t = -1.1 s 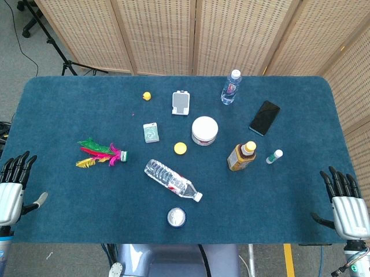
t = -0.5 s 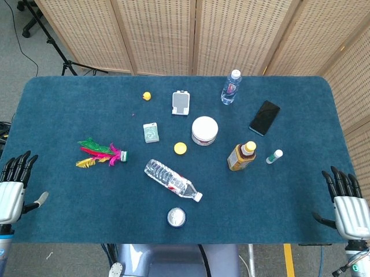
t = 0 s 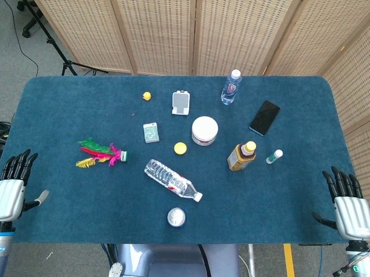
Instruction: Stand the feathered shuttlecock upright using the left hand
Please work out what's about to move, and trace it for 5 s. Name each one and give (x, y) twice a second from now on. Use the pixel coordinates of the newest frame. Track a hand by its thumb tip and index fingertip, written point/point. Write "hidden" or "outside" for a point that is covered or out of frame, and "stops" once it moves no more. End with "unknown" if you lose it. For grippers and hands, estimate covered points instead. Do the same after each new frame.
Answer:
colorful feathered shuttlecock: (102, 154) (102, 154) (102, 154) (102, 154) (102, 154) (102, 154) (102, 154) (102, 153) (102, 148) (102, 143) (102, 143)
left robot hand: (47, 192)/(37, 154) (54, 164)/(55, 145) (61, 143)/(63, 130) (73, 144)/(75, 133) (79, 144)/(81, 134) (81, 146)/(82, 138) (82, 147)/(84, 140) (82, 145)/(84, 139) (85, 137)/(87, 132) (89, 130)/(91, 126) (93, 131)/(96, 126)

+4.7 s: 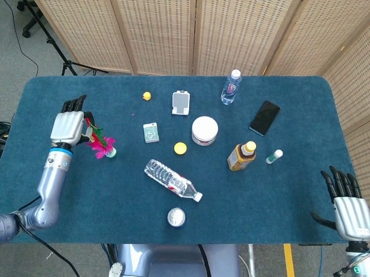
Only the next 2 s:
left robot hand: (90, 128)/(93, 125) (95, 132)/(98, 127) (99, 136)/(101, 128) (95, 132)/(89, 91) (58, 178)/(53, 137)

